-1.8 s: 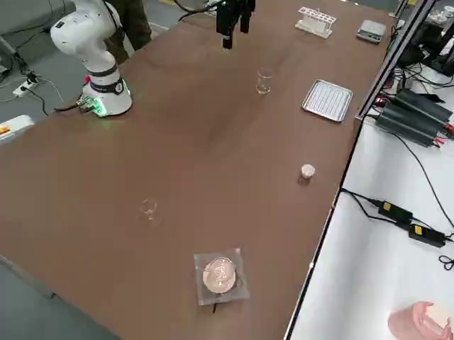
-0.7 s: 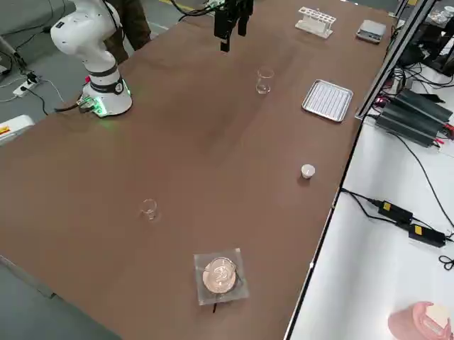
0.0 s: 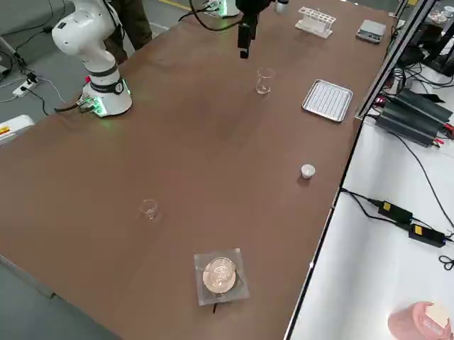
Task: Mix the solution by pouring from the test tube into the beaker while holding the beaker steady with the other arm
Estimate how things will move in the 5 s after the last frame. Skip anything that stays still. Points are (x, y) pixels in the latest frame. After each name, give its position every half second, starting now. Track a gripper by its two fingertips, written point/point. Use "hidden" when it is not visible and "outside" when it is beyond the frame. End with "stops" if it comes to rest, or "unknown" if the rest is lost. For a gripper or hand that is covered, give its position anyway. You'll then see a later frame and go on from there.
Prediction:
left gripper: (244, 57)/(252, 39) (257, 70)/(262, 52) (270, 84)/(272, 65) (277, 94)/(276, 75) (274, 100)/(271, 83) (271, 106)/(266, 90) (270, 104)/(264, 89) (270, 101)/(264, 86) (270, 98)/(262, 83) stops
right gripper: outside outside outside outside outside (314, 8)/(329, 9) (314, 10)/(326, 11) (314, 12)/(323, 14) (314, 13)/(320, 14) stops

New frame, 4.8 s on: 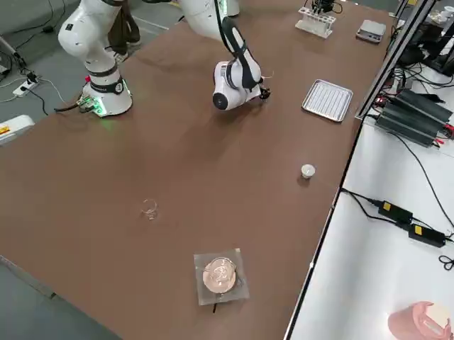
glass test tube: (316, 19) (316, 16) (317, 12) (318, 8) (319, 4) hidden hidden hidden hidden (318, 5) (315, 14)
right gripper: (314, 13)/(319, 14) (315, 10)/(320, 11) (316, 7)/(321, 8) (317, 4)/(321, 5) (318, 1)/(322, 2) outside outside outside outside outside outside

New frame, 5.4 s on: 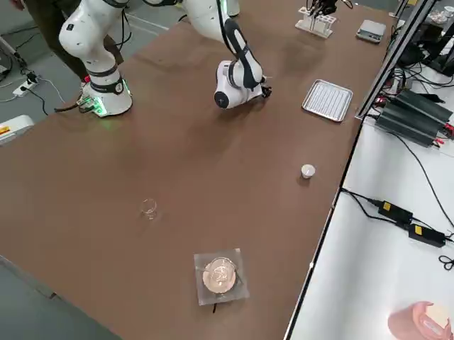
glass test tube: (313, 21) (308, 28) (301, 36) (292, 43) (284, 51) (281, 55) (280, 58) (279, 59) stops
right gripper: (311, 16)/(315, 18) (305, 25)/(310, 27) (299, 33)/(304, 36) (290, 41)/(295, 43) (282, 48)/(287, 51) (279, 52)/(284, 55) (278, 55)/(283, 58) (278, 57)/(283, 60) (277, 57)/(282, 61) stops

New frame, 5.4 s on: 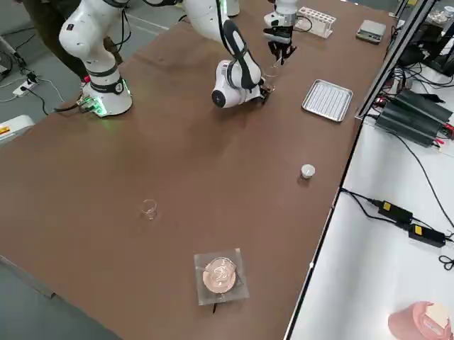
glass test tube: (279, 62) (280, 61) (281, 60) (282, 59) (283, 58) (283, 58) (284, 57) (291, 54) (300, 51) (307, 47) hidden
right gripper: (277, 61)/(282, 64) (278, 60)/(282, 64) (279, 59)/(283, 64) (280, 59)/(285, 62) (281, 59)/(286, 62) (281, 59)/(285, 62) (281, 59)/(285, 62) (288, 55)/(293, 57) (297, 50)/(302, 52) (304, 46)/(310, 47) outside

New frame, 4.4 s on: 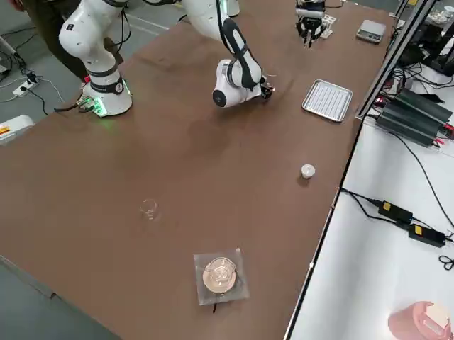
glass test tube: (307, 47) hidden hidden hidden hidden hidden hidden hidden hidden hidden (319, 3)
left gripper: (275, 89)/(265, 81) (274, 91)/(265, 79) (274, 93)/(265, 77) (274, 94)/(267, 75) (276, 94)/(273, 74) (285, 100)/(283, 80) (290, 103)/(291, 84) (281, 96)/(287, 77) (274, 86)/(283, 67) (268, 72)/(279, 55) (262, 58)/(275, 42)

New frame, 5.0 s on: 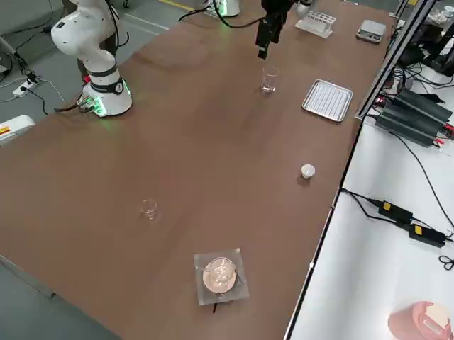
glass test tube: (319, 3) (318, 6) (317, 9) (317, 12) (316, 14) (316, 15) (316, 17) stops
left gripper: (262, 58)/(275, 42) (246, 51)/(261, 36) (231, 43)/(248, 29) (221, 42)/(240, 28) (221, 46)/(240, 32) (223, 46)/(241, 31) (224, 46)/(243, 31) stops

